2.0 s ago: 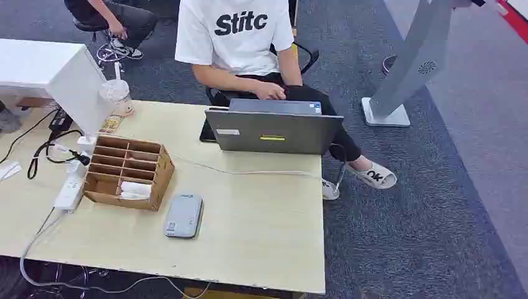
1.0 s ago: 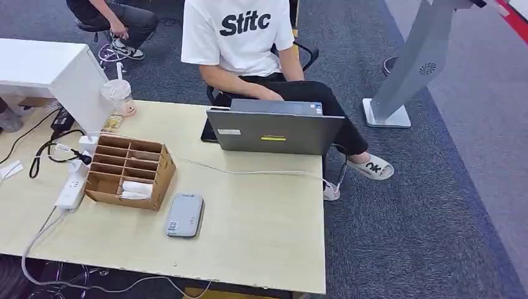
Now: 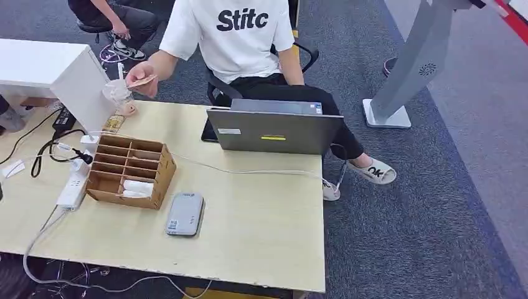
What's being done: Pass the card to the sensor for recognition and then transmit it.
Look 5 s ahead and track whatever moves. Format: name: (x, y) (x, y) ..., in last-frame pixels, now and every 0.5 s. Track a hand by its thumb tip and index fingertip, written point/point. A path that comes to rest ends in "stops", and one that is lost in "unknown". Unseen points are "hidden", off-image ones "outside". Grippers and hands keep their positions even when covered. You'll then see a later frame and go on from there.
yellow patterned card: (143, 81) (122, 101) (101, 121) (105, 126) (114, 116) (113, 126) (132, 150) (152, 174) (171, 198) (173, 201) (173, 202)
left robot hand: outside outside (106, 137)/(67, 75) (111, 146)/(92, 81) (111, 120)/(111, 111) (116, 129)/(113, 119) (135, 153)/(134, 143) (154, 178)/(155, 167) (173, 202)/(176, 191) (176, 205)/(178, 193) (178, 206)/(179, 194)
human hand (person's right hand) on the left: (136, 80)/(127, 84) (119, 97)/(108, 102) (101, 115)/(90, 120) (104, 118)/(93, 121) (107, 114)/(100, 120) (208, 107)/(196, 123) (210, 107)/(197, 124) (212, 107)/(197, 125) (214, 107)/(197, 126) (208, 113)/(194, 131) (198, 118)/(188, 135)

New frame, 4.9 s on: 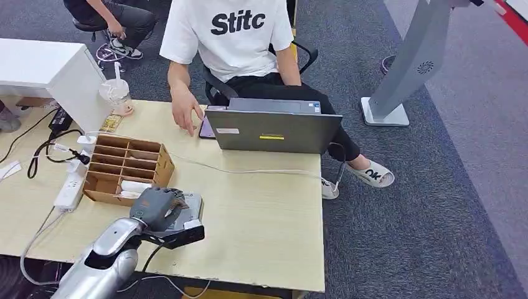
yellow patterned card: (175, 203) (167, 198) (138, 171) (116, 150) (118, 136) (168, 125) (181, 122) stops
left robot hand: (179, 207)/(181, 195) (171, 202)/(173, 191) (141, 175)/(139, 164) (117, 154)/(113, 143) (116, 146)/(110, 129) (123, 151)/(99, 105) (138, 165)/(116, 109) (137, 173)/(121, 115) (110, 190)/(114, 132) (93, 206)/(107, 147) (98, 220)/(113, 163)
human hand (person's right hand) on the left: (202, 118)/(192, 135) (180, 119)/(171, 131) (140, 129)/(122, 138) (115, 140)/(100, 145) (113, 133)/(104, 142) (166, 123)/(161, 133) (206, 106)/(202, 113) stops

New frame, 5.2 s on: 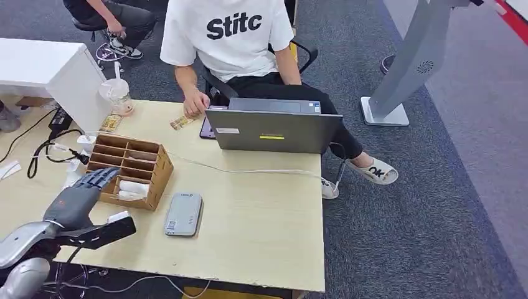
glossy brown patterned card: (129, 197) (129, 197) (129, 197) (129, 197) (126, 203) (132, 197) (137, 190) (135, 188) (115, 159) (43, 77) (40, 27)
left robot hand: (103, 225)/(119, 170) (118, 217)/(128, 167) (125, 215)/(133, 168) (121, 222)/(131, 176) (118, 216)/(127, 190) (122, 207)/(129, 186) (125, 198)/(132, 180) (124, 192)/(130, 175) (106, 164)/(106, 146) (31, 87)/(29, 61) (30, 41)/(19, 12)
human hand (person's right hand) on the left: (208, 102)/(204, 112) (209, 102)/(205, 111) (203, 101)/(198, 110) (187, 99)/(181, 107) (144, 134)/(134, 139) (141, 137)/(131, 142) (140, 137)/(131, 142) (140, 137)/(131, 142) (131, 131)/(122, 134) (40, 87)/(37, 106) (47, 29)/(34, 49)

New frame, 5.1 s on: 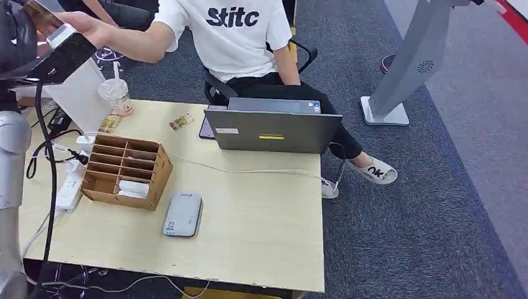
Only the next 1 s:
glossy brown patterned card: (43, 18) (105, 41) (167, 64)
left robot hand: (33, 33)/(21, 3) (38, 47)/(12, 2) (43, 61)/(2, 2)
human hand (person's right hand) on the left: (54, 17)/(38, 36) (108, 40)/(94, 52) (162, 64)/(149, 68)

